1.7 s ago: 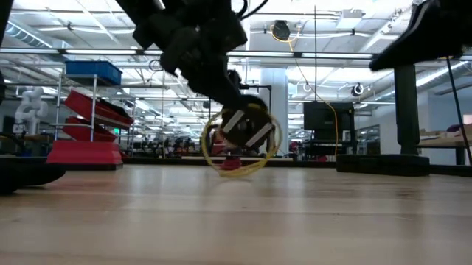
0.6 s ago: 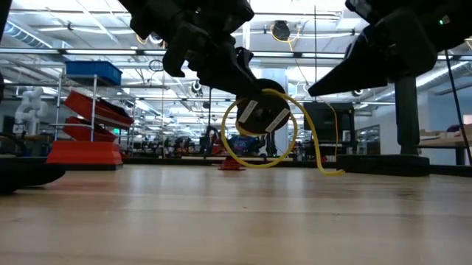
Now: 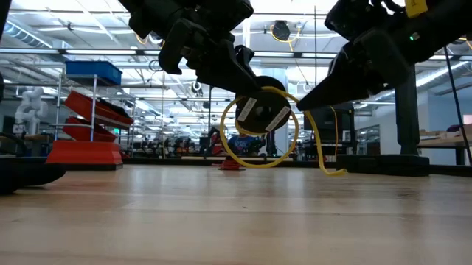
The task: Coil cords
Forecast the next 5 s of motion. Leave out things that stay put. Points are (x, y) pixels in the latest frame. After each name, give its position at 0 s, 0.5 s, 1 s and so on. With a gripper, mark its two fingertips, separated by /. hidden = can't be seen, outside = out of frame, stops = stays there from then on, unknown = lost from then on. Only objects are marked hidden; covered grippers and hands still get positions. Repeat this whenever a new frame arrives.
black spool: (263, 105) (257, 111) (247, 120) (233, 133) (241, 129) (263, 105) (264, 100) (250, 138) (254, 163) (269, 166) (272, 166)
yellow cord: (274, 130) (276, 134) (277, 134) (290, 133) (308, 127) (323, 120) (324, 123) (322, 138) (322, 148) (324, 151) (330, 151)
robot's left gripper: (263, 95)/(258, 96) (263, 96)/(258, 96) (251, 108)/(245, 109) (240, 121)/(234, 122) (240, 122)/(235, 122) (282, 67)/(279, 65) (261, 96)/(262, 98) (250, 141)/(250, 145) (252, 153)/(251, 162) (254, 146)/(252, 156) (254, 145)/(251, 154)
robot's right gripper: (301, 107)/(301, 106) (300, 109)/(300, 109) (322, 125)/(322, 125) (369, 126)/(369, 126) (409, 132)/(409, 132) (414, 133)/(414, 133) (392, 123)/(392, 123) (380, 118)/(380, 118) (382, 118)/(382, 118) (382, 119)/(382, 119) (392, 125)/(392, 125)

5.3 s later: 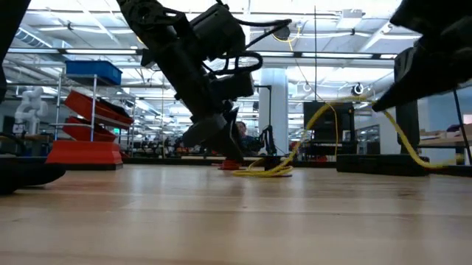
black spool: (272, 166) (273, 166) (288, 166) (288, 166) (288, 166) (288, 166) (287, 166) (293, 162) (304, 156) (320, 124) (325, 104)
yellow cord: (326, 143) (292, 121) (305, 119) (318, 145) (327, 166) (327, 166) (327, 166) (330, 166) (333, 165) (335, 155) (337, 147)
robot's left gripper: (242, 150)/(238, 161) (238, 115)/(238, 123) (247, 116)/(244, 121) (257, 115)/(254, 120) (271, 140)/(269, 149) (272, 140)/(271, 148) (271, 148)/(269, 156) (268, 144)/(268, 154) (272, 143)/(272, 151) (286, 96)/(280, 102) (299, 71)/(293, 71)
robot's right gripper: (375, 106)/(375, 106) (339, 51)/(339, 51) (338, 44)/(339, 45) (375, 83)/(375, 86) (350, 124)/(351, 122) (314, 156)/(316, 151) (301, 170)/(304, 166) (299, 167)/(300, 167) (323, 159)/(323, 159) (337, 121)/(337, 121) (351, 105)/(351, 105)

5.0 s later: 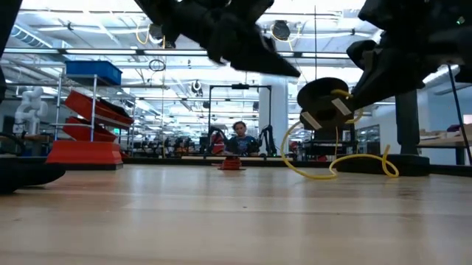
black spool: (325, 104) (326, 99) (328, 95) (328, 92) (328, 93) (332, 95) (333, 96) (332, 91) (326, 59) (316, 1) (305, 4)
yellow cord: (337, 147) (337, 147) (338, 146) (338, 146) (338, 146) (338, 146) (338, 145) (338, 144) (338, 135) (342, 116) (347, 119)
robot's left gripper: (299, 71)/(293, 71) (316, 60)/(315, 59) (319, 68)/(320, 68) (321, 69)/(320, 69) (321, 68)/(321, 69) (321, 79)/(321, 79) (323, 77)/(323, 77) (323, 78)/(323, 79) (319, 44)/(319, 44) outside outside
robot's right gripper: (351, 105)/(351, 105) (353, 103)/(353, 103) (350, 94)/(350, 94) (352, 94)/(352, 94) (355, 94)/(355, 94) (355, 94)/(355, 94) (355, 92)/(355, 92) (349, 94)/(348, 93) (348, 74)/(346, 71) (352, 36)/(355, 34) (354, 46)/(359, 47)

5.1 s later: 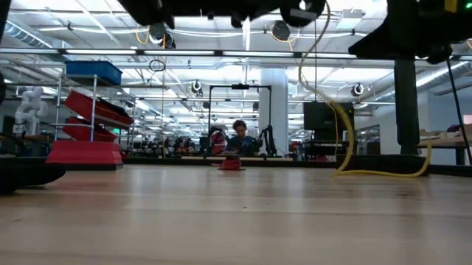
black spool: (302, 4) (308, 15) (306, 19) (282, 27) (253, 35) (213, 40) (203, 28) (201, 15) (201, 10) (208, 20) (218, 40)
yellow cord: (348, 120) (349, 121) (348, 122) (337, 128) (324, 135) (305, 140) (299, 135) (297, 130) (298, 129) (299, 133) (301, 139)
robot's left gripper: outside (295, 8)/(295, 8) (294, 12)/(294, 12) (289, 35)/(290, 35) (244, 29)/(244, 29) (205, 41)/(205, 41) (196, 27)/(196, 27) (193, 3)/(193, 3) outside (204, 6)/(204, 6) (224, 33)/(224, 33)
robot's right gripper: (351, 52)/(357, 54) (316, 86)/(323, 86) (326, 117)/(334, 116) (324, 106)/(329, 115) (269, 79)/(277, 86) (224, 68)/(234, 74) (224, 96)/(232, 99) (234, 111)/(241, 111) (229, 111)/(236, 111) (230, 105)/(231, 105) (226, 102)/(226, 102)

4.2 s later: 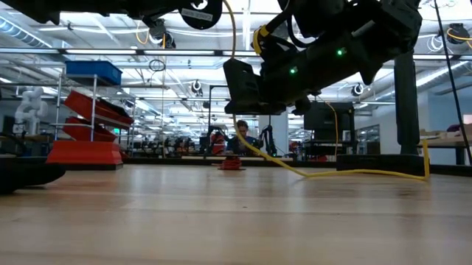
black spool: (201, 8) (212, 28) (222, 48) (232, 68) (228, 80) (228, 62) (229, 50) (229, 55) (230, 62) (230, 69) (231, 77)
yellow cord: (298, 129) (300, 135) (302, 142) (305, 148) (311, 142) (314, 138) (312, 139) (306, 144) stops
robot's left gripper: outside (215, 15)/(215, 15) (231, 44)/(231, 44) (229, 60)/(229, 60) (220, 81)/(220, 81) (217, 44)/(217, 44) (218, 26)/(218, 26) (220, 40)/(220, 40) (223, 48)/(223, 48) (227, 62)/(227, 62) (223, 76)/(223, 76)
robot's right gripper: (230, 110)/(235, 111) (230, 104)/(230, 104) (220, 96)/(220, 96) (212, 84)/(212, 84) (225, 72)/(225, 72) (266, 90)/(266, 90) (231, 90)/(231, 90) (214, 95)/(215, 96) (206, 83)/(206, 84) (205, 82)/(205, 82) (209, 76)/(209, 76)

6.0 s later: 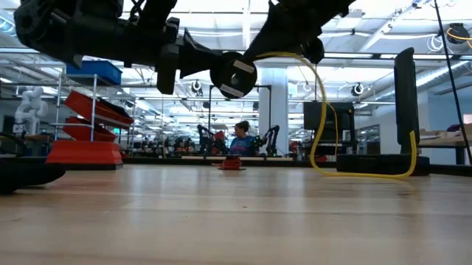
black spool: (233, 75) (231, 80) (229, 85) (227, 88) (227, 88) (227, 90) (227, 94) (225, 100) (224, 103) (230, 85) (237, 66)
yellow cord: (323, 126) (305, 140) (287, 154) (276, 162) (278, 162) (281, 156) (288, 140) (306, 113) (331, 98) (358, 102) (372, 109)
robot's left gripper: (224, 68)/(224, 68) (223, 73)/(223, 73) (223, 71)/(223, 71) (223, 70)/(223, 70) (223, 71)/(223, 71) (223, 73)/(223, 73) (223, 78)/(223, 78) (221, 86)/(221, 86) (221, 88)/(221, 88) (225, 78)/(225, 78) (232, 30)/(232, 30)
robot's right gripper: (252, 57)/(253, 58) (274, 74)/(275, 75) (259, 154)/(261, 151) (208, 168)/(214, 166) (199, 182)/(205, 180) (184, 168)/(184, 168) (194, 105)/(194, 105) (233, 58)/(233, 58) (288, 42)/(288, 42) (319, 66)/(319, 66) (299, 99)/(299, 99)

